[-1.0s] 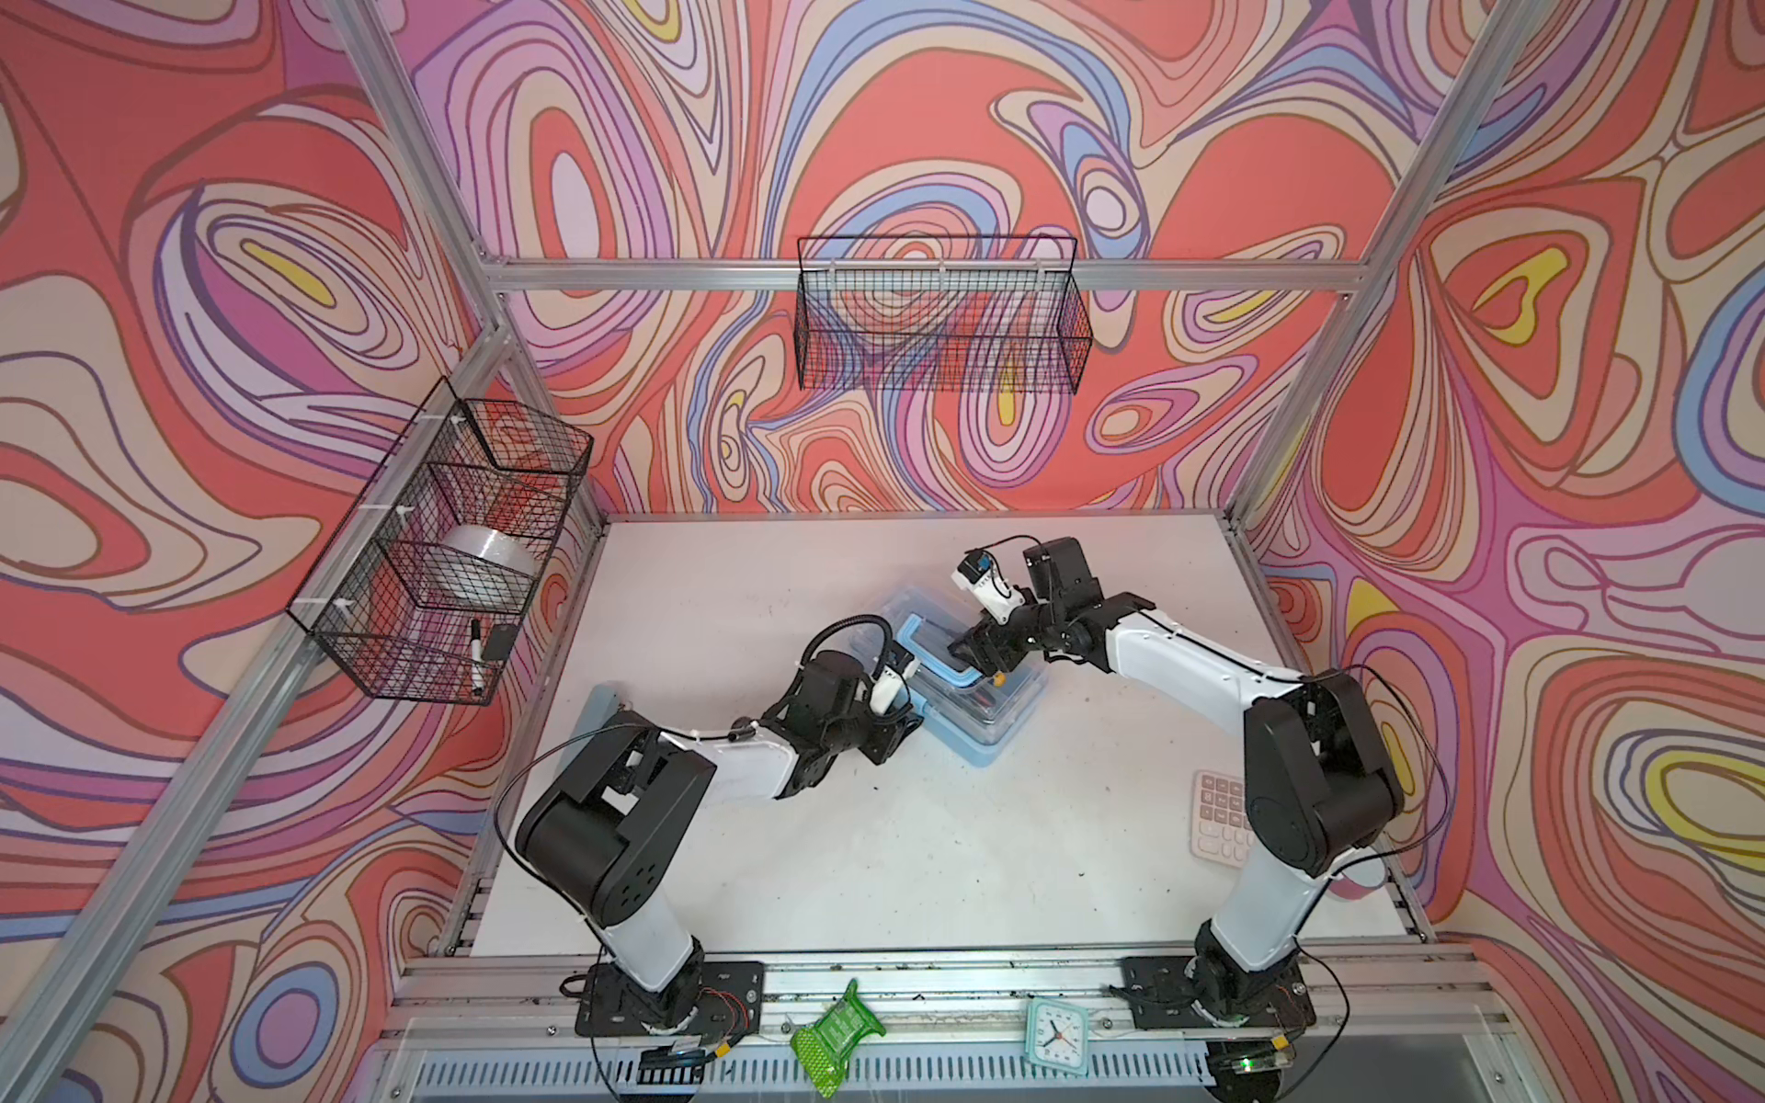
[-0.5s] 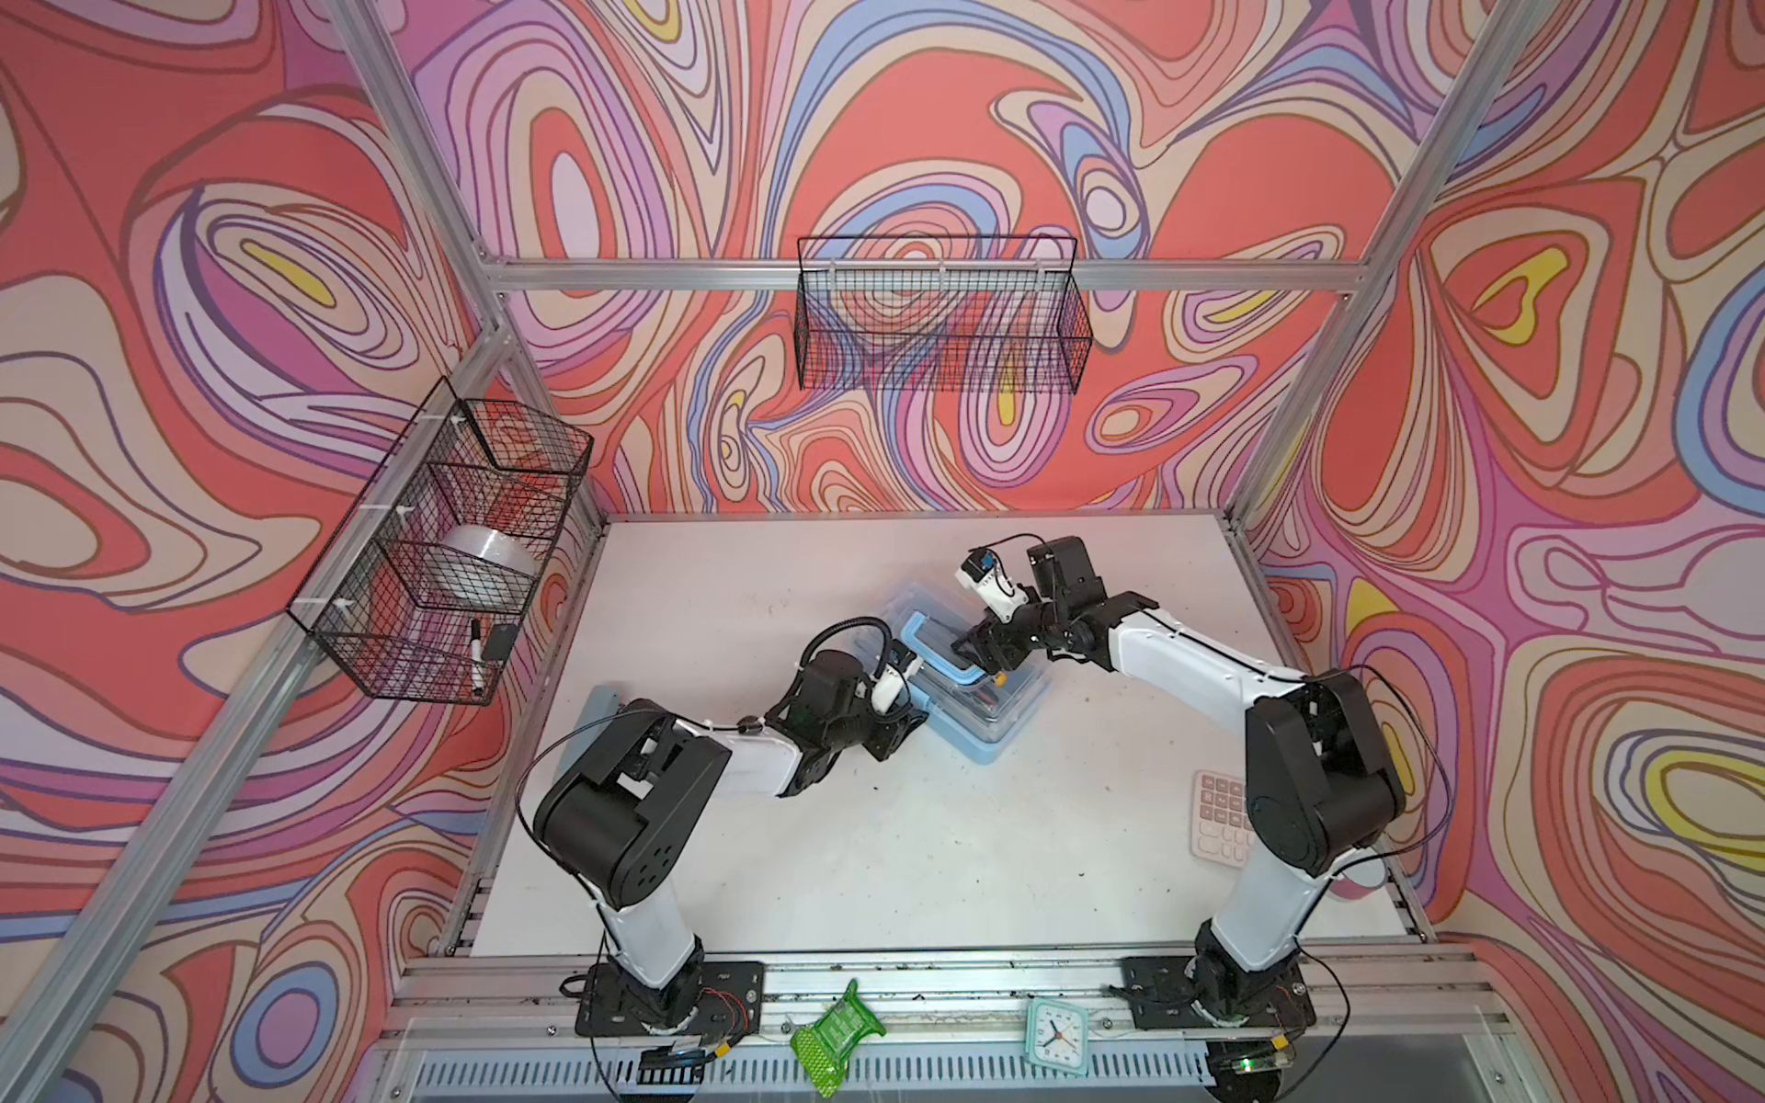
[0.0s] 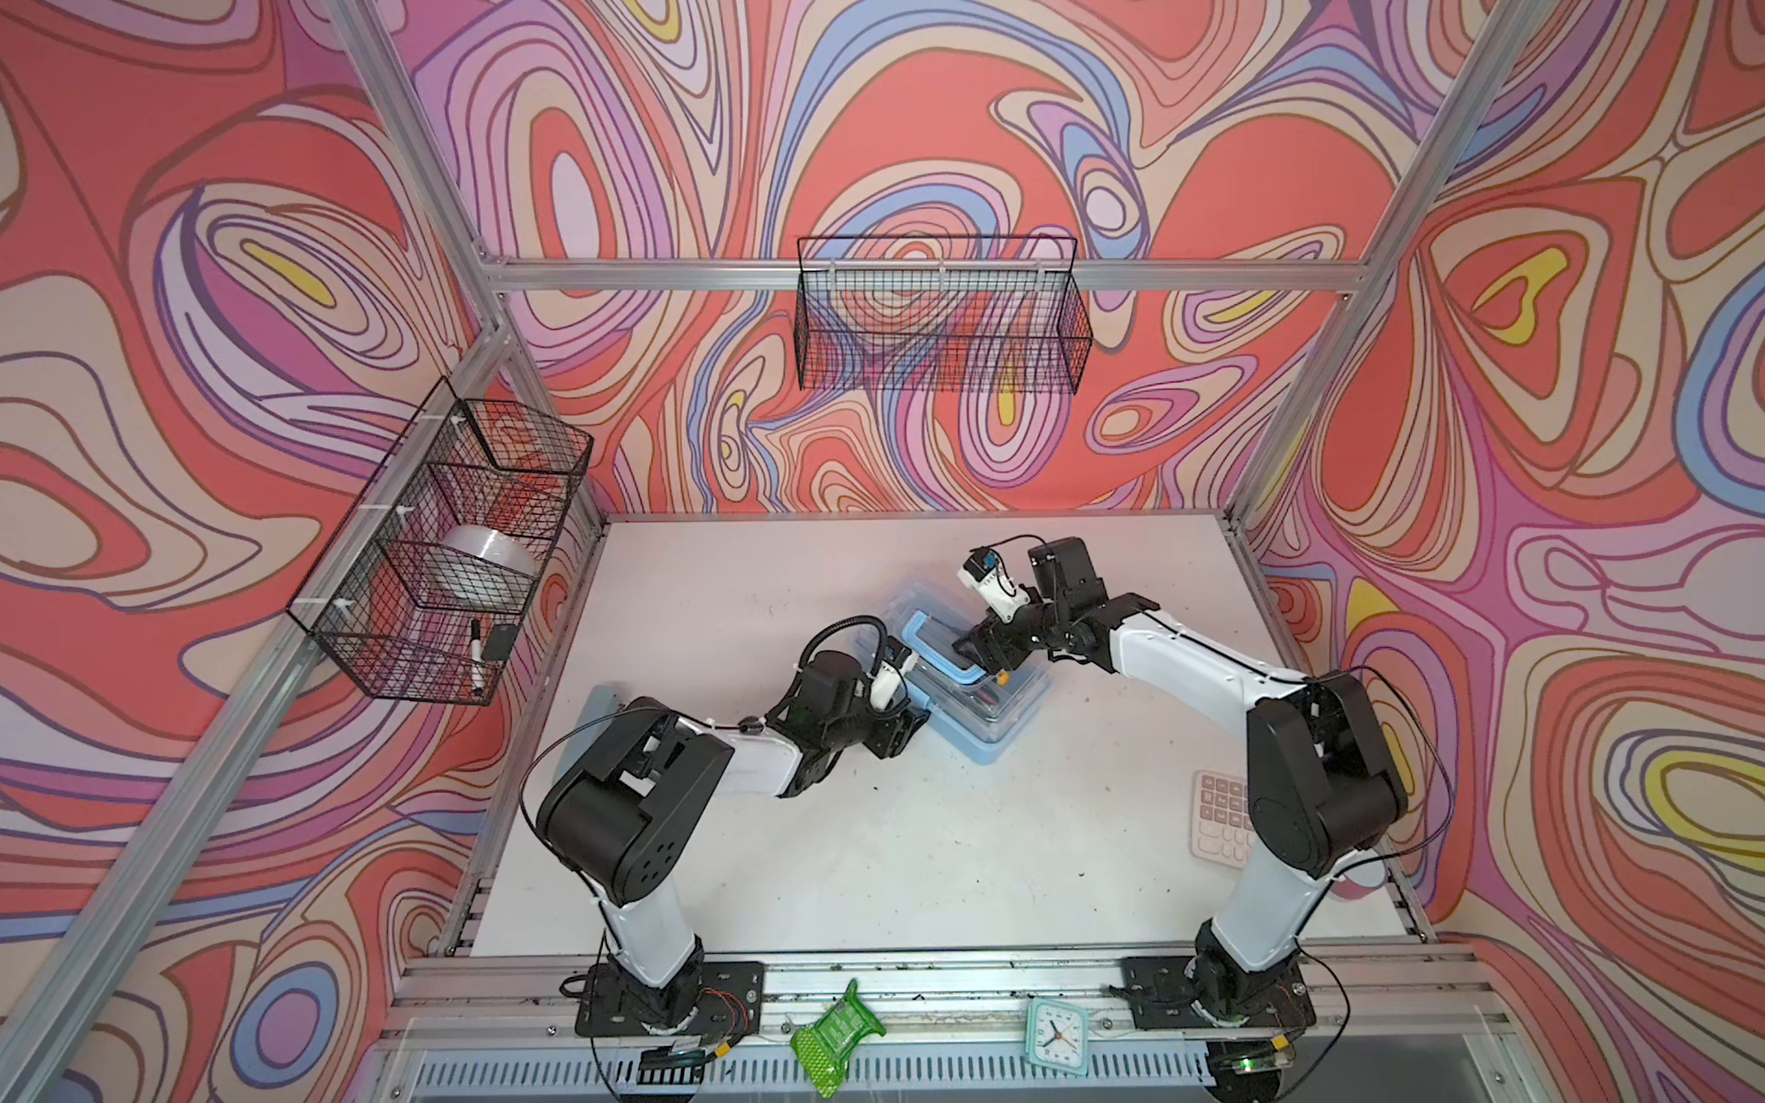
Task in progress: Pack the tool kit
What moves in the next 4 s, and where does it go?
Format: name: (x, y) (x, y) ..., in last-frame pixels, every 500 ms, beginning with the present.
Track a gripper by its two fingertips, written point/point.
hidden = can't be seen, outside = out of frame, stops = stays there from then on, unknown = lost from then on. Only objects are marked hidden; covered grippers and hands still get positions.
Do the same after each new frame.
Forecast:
robot's left gripper: (897, 689)/(926, 713) (874, 682)/(919, 714) (842, 682)/(894, 706) (810, 683)/(873, 697) (783, 692)/(850, 699) (751, 688)/(821, 690) (716, 675)/(788, 678) (672, 678)/(739, 677) (673, 669)/(739, 666)
robot's right gripper: (955, 651)/(984, 622) (952, 652)/(982, 623) (949, 650)/(980, 624) (944, 647)/(991, 628) (989, 587)/(1049, 573) (1122, 668)/(1190, 671) (1114, 640)/(1177, 645) stops

